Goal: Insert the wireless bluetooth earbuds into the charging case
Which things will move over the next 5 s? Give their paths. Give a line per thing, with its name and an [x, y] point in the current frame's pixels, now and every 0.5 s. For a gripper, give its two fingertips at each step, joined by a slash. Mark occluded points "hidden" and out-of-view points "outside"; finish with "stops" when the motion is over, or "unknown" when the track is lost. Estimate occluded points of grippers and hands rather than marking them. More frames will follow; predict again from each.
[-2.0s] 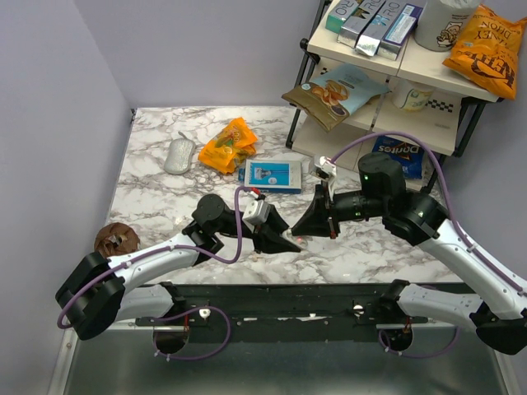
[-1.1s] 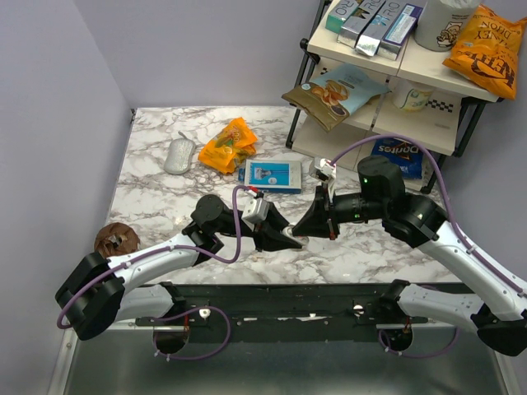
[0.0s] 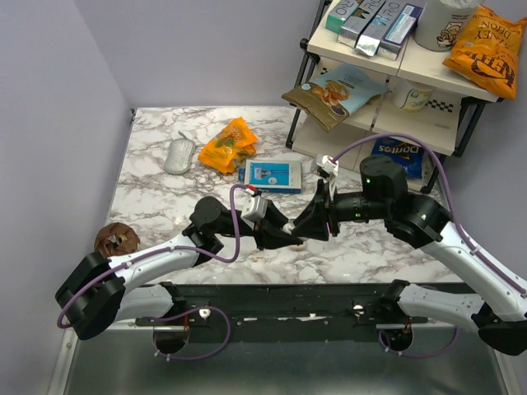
robot's right gripper: [292, 230]/[294, 221] [302, 215]/[306, 206] [301, 217]/[313, 195] [298, 223]/[310, 200] [297, 225]/[310, 202] [299, 222]/[313, 200] [299, 223]/[313, 200] [303, 223]/[317, 200] [314, 203]/[322, 195] [306, 207]/[308, 206] [302, 214]/[304, 212]

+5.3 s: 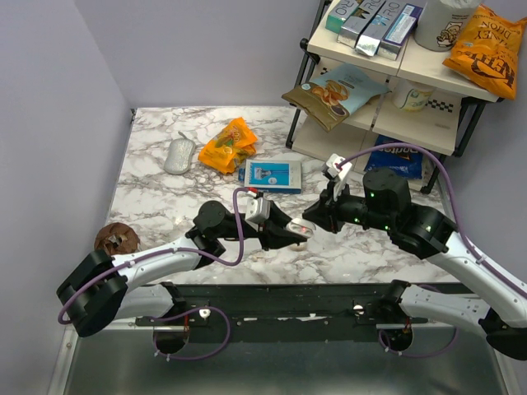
white charging case: [301, 228] [301, 229] [301, 230] hidden hidden hidden hidden [249, 208] [249, 208] hidden [249, 208]
robot's left gripper: [308, 229]/[308, 237] [308, 228]/[308, 236] [308, 228]/[308, 236] [297, 214]/[300, 219] [260, 210]/[265, 210] [256, 208]/[264, 207] [248, 207]/[262, 205] [223, 212]/[240, 209] [207, 204]/[232, 198] [261, 219]/[287, 217] [287, 232]/[314, 229]
robot's right gripper: [302, 215]/[304, 213] [302, 216]/[304, 214] [302, 219]/[303, 216] [316, 202]/[337, 195] [312, 212]/[334, 206] [312, 210]/[334, 204] [313, 210]/[334, 204] [313, 212]/[335, 206] [308, 221]/[331, 214] [318, 214]/[342, 212] [334, 213]/[356, 213]

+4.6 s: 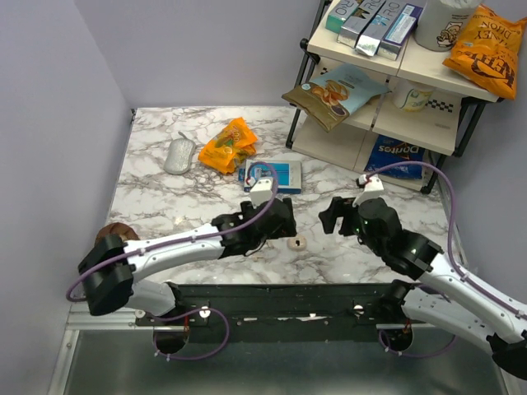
beige charging case: [297, 243] hidden hidden hidden hidden hidden [278, 225] [280, 226] [282, 224] stops
robot's left gripper: [267, 223]/[293, 221] [285, 233]/[312, 231] [282, 241]/[306, 239] [284, 241]/[306, 240] [288, 243]/[305, 243] [290, 243]/[306, 243] [273, 225]/[289, 228] [275, 224]/[286, 238] [281, 216]/[291, 232] [283, 215]/[293, 232] [284, 218]/[294, 235]
robot's right gripper: [321, 213]/[344, 210] [336, 212]/[357, 213] [336, 217]/[358, 217] [338, 216]/[360, 216] [339, 217]/[360, 217] [340, 217]/[361, 217] [339, 201]/[362, 200] [311, 211]/[331, 202] [293, 227]/[309, 212] [283, 224]/[300, 211] [284, 222]/[301, 210]

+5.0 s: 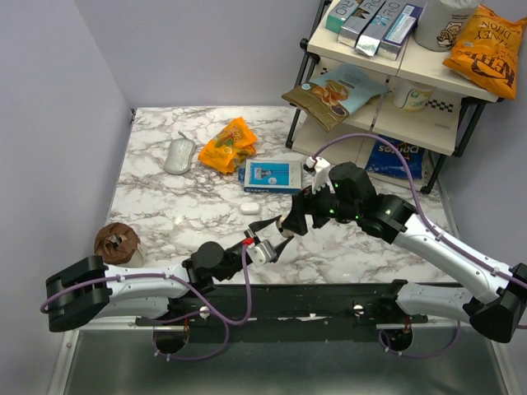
beige charging case: [285, 225] [285, 225] [286, 224] [285, 224] [286, 224] [291, 221] [302, 219] [303, 218] [301, 220] stops
robot's left gripper: [284, 218]/[294, 235] [283, 218]/[293, 235] [282, 217]/[293, 234] [283, 217]/[293, 234] [282, 216]/[293, 233] [284, 209]/[299, 231] [274, 202]/[295, 226] [301, 213]/[304, 240] [306, 228]/[305, 245] [305, 221]/[305, 243] [304, 215]/[304, 236]
robot's right gripper: [284, 222]/[301, 210] [288, 218]/[306, 206] [293, 218]/[311, 206] [287, 219]/[296, 212] [288, 217]/[292, 214] [296, 213]/[296, 213] [306, 207]/[306, 207] [308, 206]/[308, 206] [304, 210]/[304, 210] stops

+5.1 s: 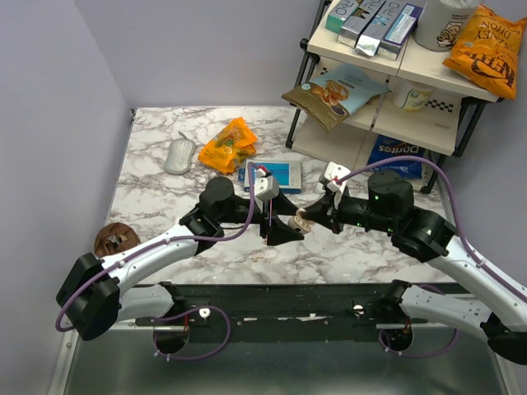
beige charging case: [300, 221] [300, 221] [300, 221] [300, 220] [296, 222] [255, 215] [238, 209] [229, 208] stops
robot's left gripper: [304, 215]/[305, 236] [306, 214]/[307, 232] [306, 215]/[306, 233] [306, 223]/[306, 230] [301, 226]/[302, 232] [262, 218]/[266, 223] [242, 209]/[247, 213] [234, 209]/[239, 212] stops
robot's right gripper: [303, 212]/[303, 212] [302, 213]/[302, 213] [302, 212]/[302, 212] [302, 211]/[302, 211] [298, 219]/[308, 198] [296, 217]/[306, 211] [277, 238]/[288, 232] [265, 235]/[274, 230] [261, 240]/[270, 235] [262, 243]/[269, 238] [263, 241]/[267, 239]

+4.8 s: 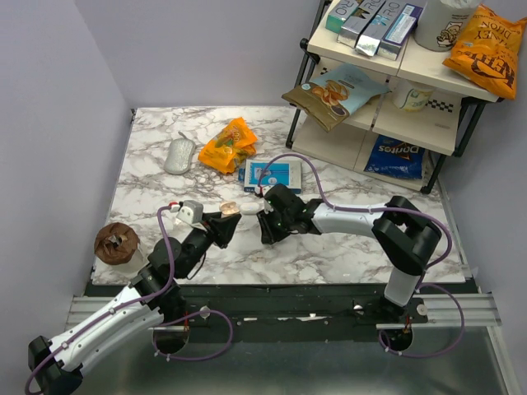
beige charging case: [229, 209] [230, 209] [234, 210] [239, 205] [272, 203] [286, 203] [295, 205] [302, 204] stops
beige earbud: [268, 243] [270, 242] hidden hidden [310, 207] [309, 206] [307, 205] [304, 204] stops
robot's left gripper: [235, 211]/[240, 214] [235, 211]/[241, 214] [239, 212]/[244, 215] [245, 207]/[250, 210] [278, 204]/[282, 210] [299, 207]/[302, 213] [306, 209]/[308, 216] [311, 206]/[313, 213] stops
robot's right gripper: [262, 242]/[268, 238] [267, 240]/[269, 239] [281, 226]/[282, 226] [294, 205]/[295, 205] [312, 206]/[312, 204] [312, 207]/[313, 206] [308, 203]/[309, 202] stops

